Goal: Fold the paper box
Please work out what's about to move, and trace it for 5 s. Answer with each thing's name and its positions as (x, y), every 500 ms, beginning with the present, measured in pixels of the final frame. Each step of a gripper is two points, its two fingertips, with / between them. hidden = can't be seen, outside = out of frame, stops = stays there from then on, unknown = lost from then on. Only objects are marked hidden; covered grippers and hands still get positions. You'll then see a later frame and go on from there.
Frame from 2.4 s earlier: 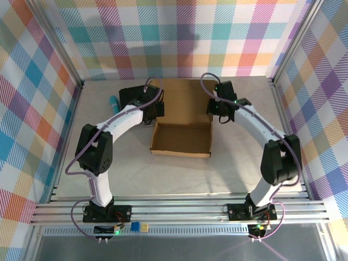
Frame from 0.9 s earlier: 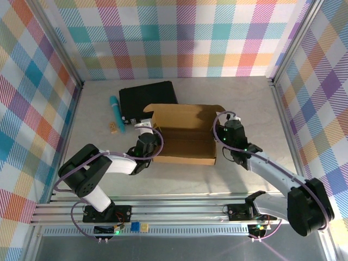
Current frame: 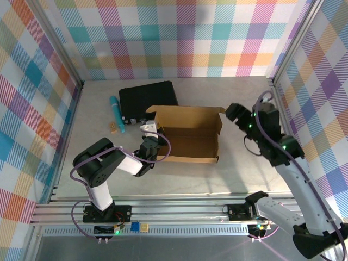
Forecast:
brown cardboard box: (187, 134) (187, 134) (187, 134) (187, 136) (186, 138) (185, 139) (185, 140) (184, 139) (183, 138) (182, 138) (180, 141)
robot's left gripper: (159, 126)/(160, 126) (159, 126)/(160, 126) (160, 125)/(160, 125) (159, 125)/(161, 125) (159, 130)/(168, 129) (159, 137)/(167, 134) (142, 113)/(149, 105) (153, 126)/(159, 118) (152, 140)/(156, 135) (152, 143)/(156, 140) (148, 143)/(154, 140)
robot's right gripper: (231, 108)/(245, 118) (230, 108)/(234, 125) (216, 112)/(217, 127) (215, 117)/(217, 129) (216, 126)/(218, 135) (216, 125)/(218, 134) (216, 125)/(218, 134) (213, 125)/(215, 133) (212, 128)/(216, 135) (214, 132)/(220, 141) (210, 119)/(220, 128)

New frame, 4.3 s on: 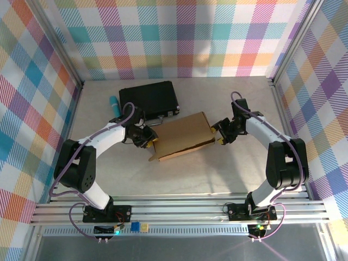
brown cardboard box: (182, 137) (181, 140) (180, 142) (179, 144) (179, 144) (179, 144) (177, 141) (177, 141) (176, 139) (178, 133) (180, 132)
robot's left gripper: (152, 143)/(156, 140) (149, 144)/(154, 141) (148, 142)/(154, 139) (144, 139)/(152, 135) (148, 145)/(154, 143) (149, 143)/(152, 143) (148, 143)/(149, 142) (149, 143)/(149, 142) (144, 141)/(148, 139) (129, 123)/(138, 113) (139, 137)/(142, 123)
robot's right gripper: (213, 131)/(218, 139) (214, 119)/(224, 129) (207, 123)/(217, 130) (207, 126)/(216, 134) (204, 137)/(213, 145) (203, 136)/(211, 144) (203, 136)/(211, 143) (195, 135)/(202, 141) (195, 132)/(198, 138) (199, 126)/(202, 134) (203, 128)/(205, 136)

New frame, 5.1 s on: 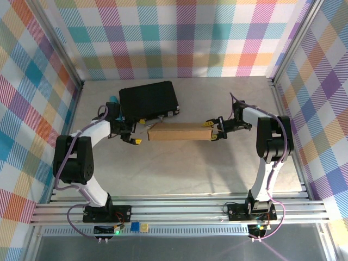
brown cardboard box: (180, 132) (181, 132) (183, 132) (181, 132) (177, 134) (173, 133) (170, 132) (170, 131) (170, 130) (169, 129) (168, 127)
robot's left gripper: (141, 139)/(144, 125) (155, 136)/(156, 122) (157, 134)/(157, 125) (156, 135)/(155, 126) (149, 142)/(149, 133) (142, 143)/(141, 134) (142, 142)/(141, 133) stops
robot's right gripper: (203, 128)/(205, 137) (203, 129)/(206, 137) (204, 128)/(206, 137) (205, 124)/(209, 138) (222, 115)/(229, 128) (219, 116)/(226, 113) (204, 126)/(209, 119) (206, 125)/(207, 122) (205, 123)/(205, 123) (202, 121)/(202, 121) (200, 118)/(200, 118)

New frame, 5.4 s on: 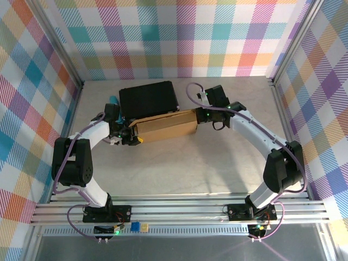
robot's left gripper: (142, 140)/(140, 132) (133, 140)/(134, 126) (119, 148)/(124, 135) (121, 127)/(131, 124) (121, 128)/(130, 127) (126, 127)/(131, 127) (129, 125)/(131, 125) (131, 124)/(132, 124) (134, 123)/(134, 123) (136, 127)/(136, 127) (137, 128)/(137, 128)
robot's right gripper: (198, 115)/(198, 115) (195, 111)/(195, 111) stops

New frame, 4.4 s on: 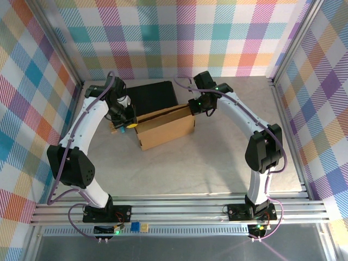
robot's left gripper: (136, 125)/(136, 125) (137, 128)/(137, 128) (137, 128)/(137, 128) (137, 129)/(137, 129) (136, 129)/(136, 129) (136, 129)/(137, 129) (137, 129)/(137, 129) (137, 129)/(137, 129) (137, 129)/(137, 129) (136, 130)/(137, 130) (134, 137)/(144, 134)
robot's right gripper: (193, 110)/(193, 110) (193, 109)/(193, 109) (193, 109)/(193, 109) (193, 109)/(193, 109) (193, 112)/(198, 111) (192, 115)/(198, 113) (198, 102)/(209, 108) (191, 103)/(195, 118) (190, 109)/(193, 122) (190, 113)/(193, 122) (191, 113)/(193, 122)

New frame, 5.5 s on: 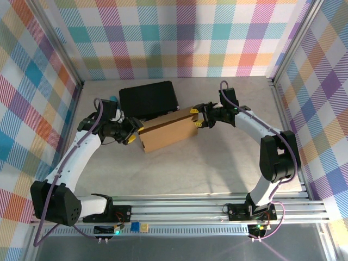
brown cardboard box: (169, 129) (169, 129) (169, 129) (169, 130) (170, 130) (176, 134) (176, 140) stops
robot's left gripper: (135, 136)/(142, 128) (138, 134)/(140, 130) (138, 133)/(140, 131) (138, 133)/(140, 131) (139, 133)/(140, 131) (146, 140)/(148, 139) (146, 156)/(151, 154) (134, 145)/(149, 134) (85, 138)/(105, 125) (88, 150)/(108, 143) (100, 142)/(118, 137)
robot's right gripper: (191, 113)/(193, 122) (191, 114)/(193, 122) (192, 114)/(195, 123) (194, 112)/(197, 123) (198, 118)/(199, 123) (206, 126)/(208, 129) (211, 141)/(214, 147) (214, 128)/(225, 144) (257, 122)/(274, 135) (244, 144)/(264, 149) (231, 133)/(250, 134)

